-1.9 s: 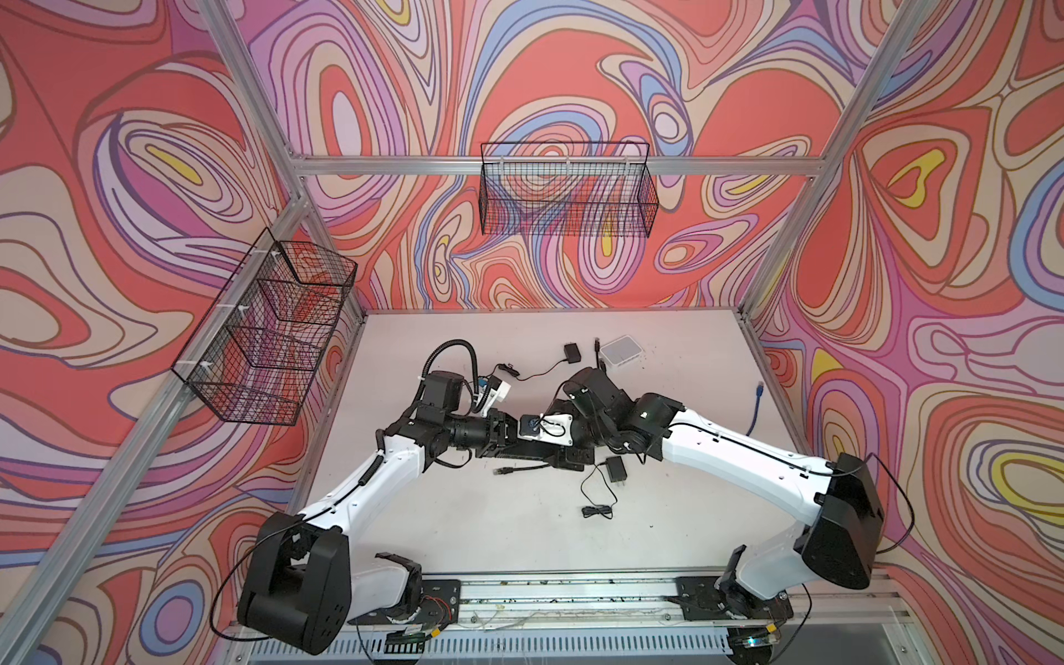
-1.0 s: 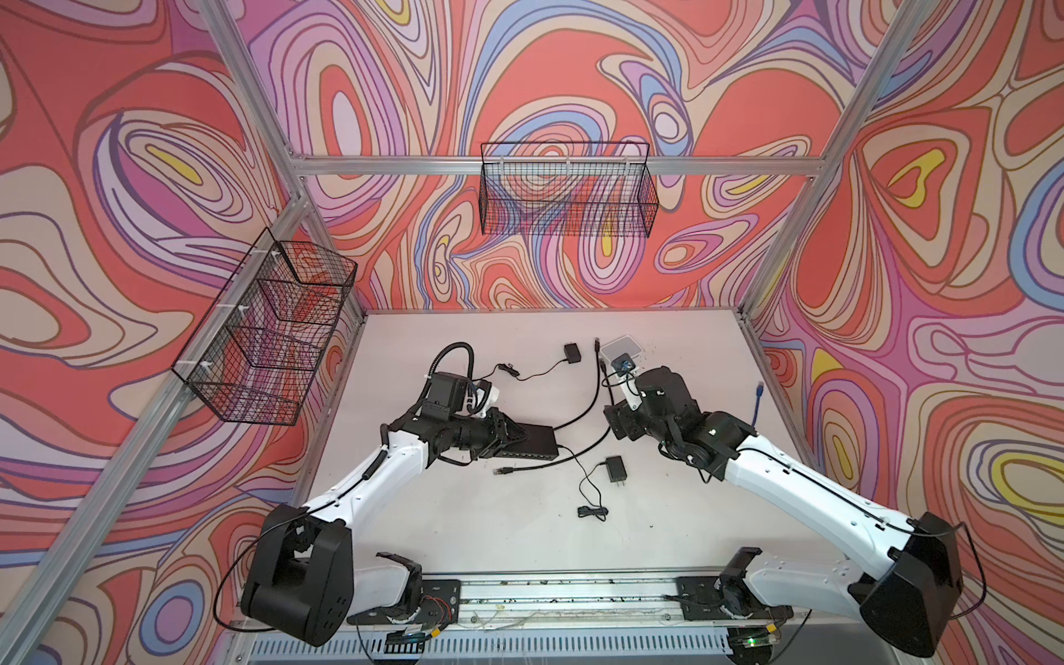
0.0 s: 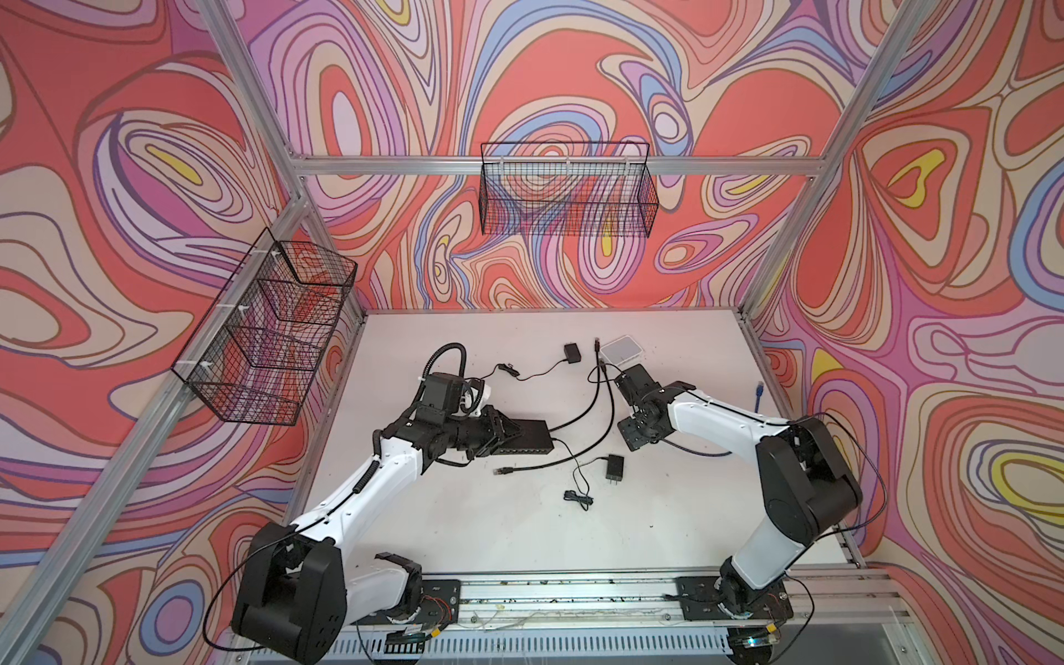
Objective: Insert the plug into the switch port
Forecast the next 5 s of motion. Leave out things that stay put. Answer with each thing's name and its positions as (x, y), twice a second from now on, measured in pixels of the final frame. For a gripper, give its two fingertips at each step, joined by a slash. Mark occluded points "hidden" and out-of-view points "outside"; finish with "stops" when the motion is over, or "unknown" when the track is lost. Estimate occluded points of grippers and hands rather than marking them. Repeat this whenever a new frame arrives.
blue ethernet cable: (718, 442) (718, 442) (715, 454) (713, 465) (710, 477) (697, 481) (671, 486) (642, 499) (615, 508) (600, 507) (597, 506)
robot's right gripper: (631, 439)/(657, 426) (628, 437)/(650, 427) (629, 433)/(641, 427) (628, 433)/(636, 430) (628, 433)/(630, 432) (620, 432)/(623, 431) (595, 425)/(597, 425) (571, 442)/(573, 441) (539, 458)/(541, 456) (526, 453)/(528, 452) (522, 449)/(523, 448)

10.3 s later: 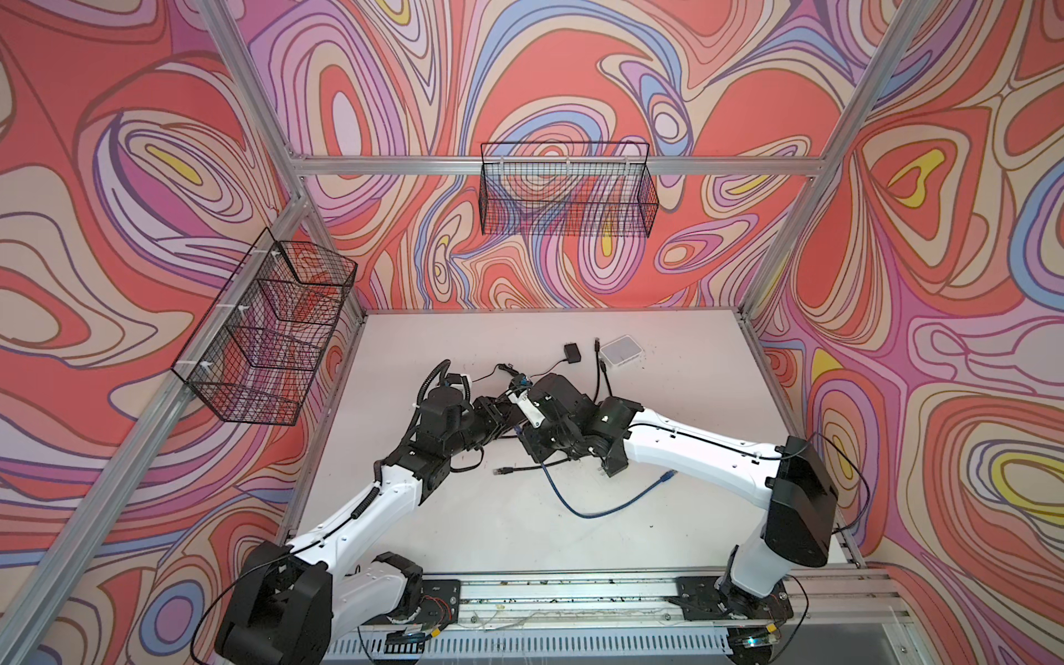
black network switch: (509, 409) (513, 415) (518, 420) (520, 421) (522, 419) (524, 419) (527, 419) (543, 430) (560, 447) (554, 453) (548, 459)
blue ethernet cable: (588, 497) (591, 500) (595, 503) (595, 504) (598, 504) (599, 505) (602, 506) (607, 519) (612, 541) (610, 549) (607, 554)
robot's left gripper: (513, 412)/(518, 406) (517, 417)/(522, 411) (526, 424)/(531, 419) (527, 422)/(532, 417) (531, 421)/(537, 416) (532, 420)/(538, 415) (536, 421)/(542, 416) (554, 423)/(560, 418) (557, 449)/(564, 444) (549, 455)/(556, 451) (541, 460)/(548, 455)
robot's right gripper: (519, 436)/(521, 435) (522, 440)/(524, 439) (529, 448)/(530, 446) (530, 446)/(531, 444) (534, 444)/(536, 443) (535, 443)/(538, 442) (531, 440)/(538, 437) (551, 439)/(567, 432) (590, 432)/(611, 429) (611, 446)/(632, 447) (604, 463)/(623, 464)

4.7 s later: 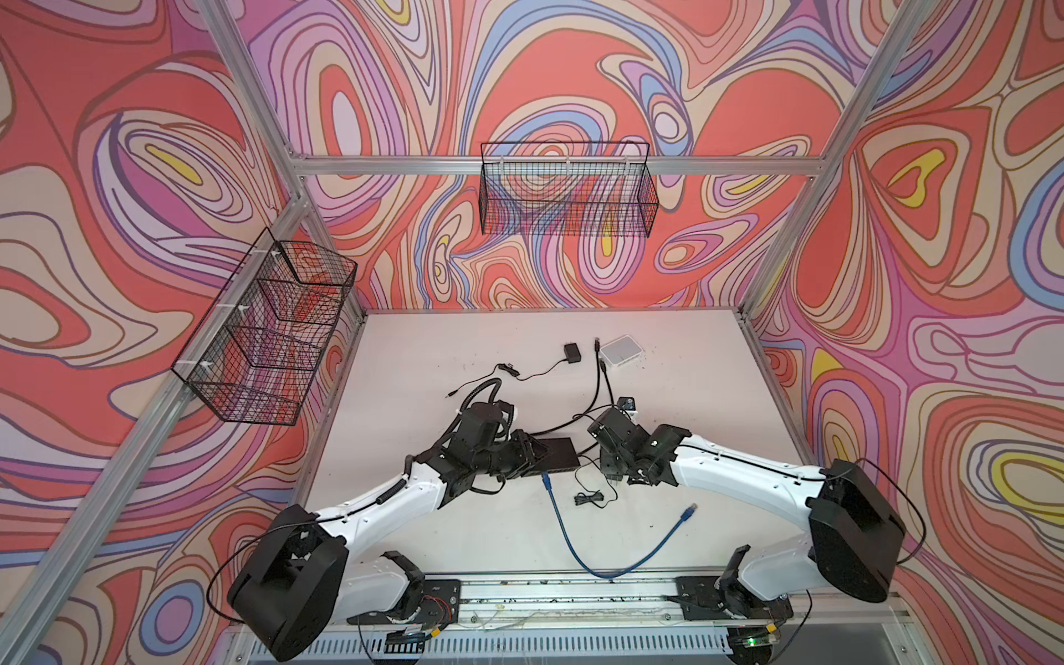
black network switch: (550, 456) (547, 461) (558, 453) (569, 446) (614, 426) (640, 413) (653, 401) stops
blue ethernet cable: (609, 552) (607, 555) (612, 554) (617, 552) (647, 539) (667, 534) (681, 525) stops
black power adapter with bundled cord: (614, 465) (610, 467) (629, 453) (648, 439) (689, 417) (707, 405) (715, 401) stops
robot's left gripper: (545, 457)/(551, 452) (541, 461)/(548, 456) (542, 461)/(549, 456) (564, 446)/(571, 442) (614, 426)/(621, 422) (641, 417)/(647, 412) (653, 401)/(658, 397) (647, 404)/(659, 394) (637, 403)/(664, 385) (622, 407)/(652, 392) (607, 399)/(637, 384)
robot's right gripper: (607, 455)/(627, 455) (605, 467)/(623, 467) (613, 461)/(625, 462) (648, 441)/(660, 445) (688, 422)/(699, 427) (710, 407)/(720, 413) (706, 408)/(722, 416) (717, 396)/(739, 407) (677, 426)/(698, 435) (645, 469)/(668, 475) (644, 495)/(664, 498)

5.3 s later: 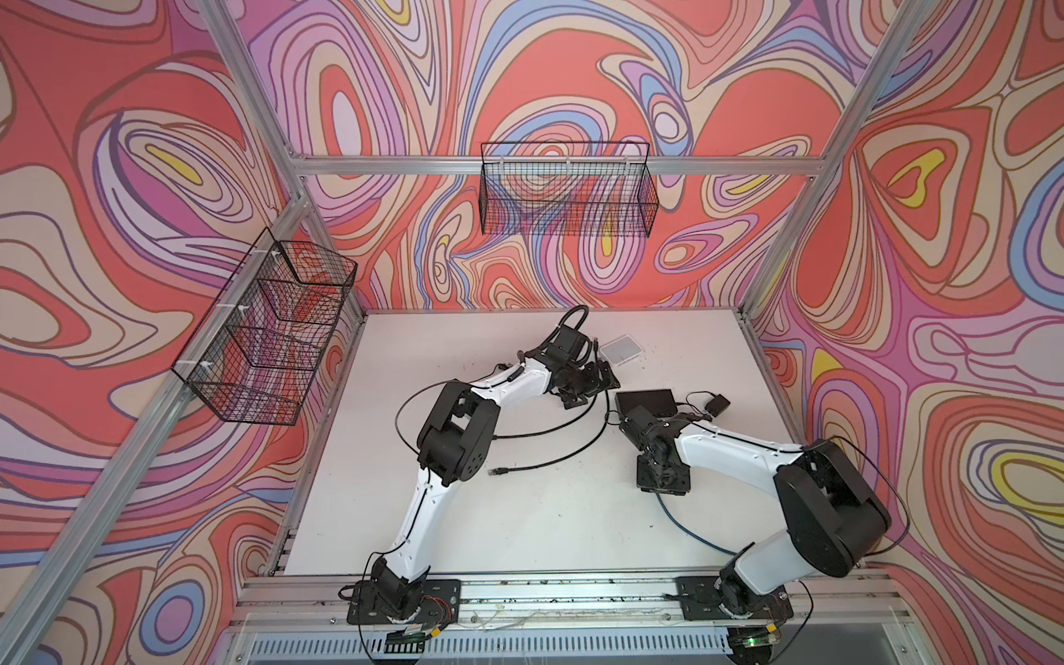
blue ethernet cable: (682, 525) (695, 513) (713, 500) (720, 496) stops
small white network switch: (620, 351) (620, 351) (620, 351) (620, 351) (620, 351) (620, 356) (619, 365) (608, 387) (590, 424) (585, 436) (587, 432)
black ethernet cable: (583, 437) (583, 437) (583, 437) (583, 437) (583, 437) (583, 438) (581, 439) (560, 445) (529, 437) stops
black ethernet cable: (569, 414) (569, 414) (569, 414) (569, 414) (569, 414) (567, 414) (565, 415) (554, 421) (539, 422) stops
robot's left gripper: (590, 400)/(620, 385) (575, 397)/(607, 384) (578, 387)/(611, 376) (570, 393)/(604, 384) (537, 406)/(575, 401) (501, 427)/(542, 420) (480, 433)/(520, 422) (480, 420)/(518, 407) (480, 435)/(518, 424) (483, 453)/(522, 444) (535, 440)/(575, 454)
robot's right gripper: (652, 488)/(669, 490) (658, 457)/(671, 457) (668, 443)/(686, 443) (652, 393)/(674, 395) (622, 355)/(642, 358) (613, 335)/(634, 339) (611, 344)/(633, 348) (602, 372)/(625, 375) (581, 406)/(604, 408) (589, 416)/(614, 422) (633, 412)/(658, 421)

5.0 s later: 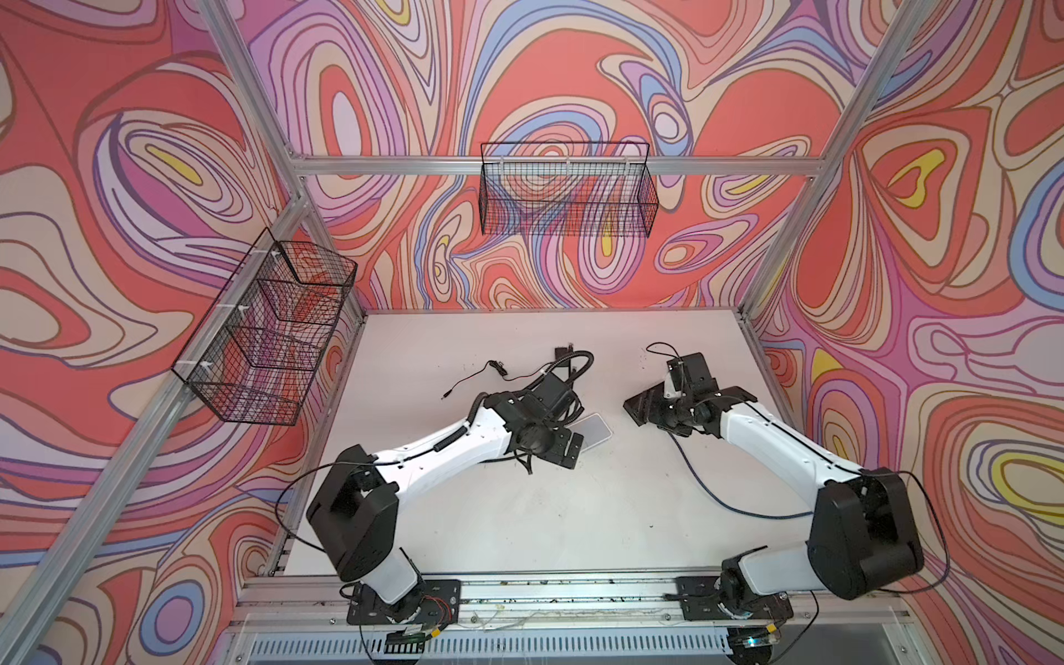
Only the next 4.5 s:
robot's left gripper: (535, 440)/(575, 454) (565, 428)/(599, 451) (571, 425)/(601, 451) (576, 432)/(596, 451) (563, 442)/(583, 462) (572, 439)/(592, 461) stops
robot's right gripper: (633, 412)/(658, 421) (648, 413)/(671, 424) (659, 420)/(681, 432) (660, 425)/(682, 437) (653, 432)/(673, 444) (634, 421)/(647, 434) (614, 420)/(626, 432) (600, 423)/(612, 433) (595, 428)/(603, 436) (593, 431)/(595, 433)

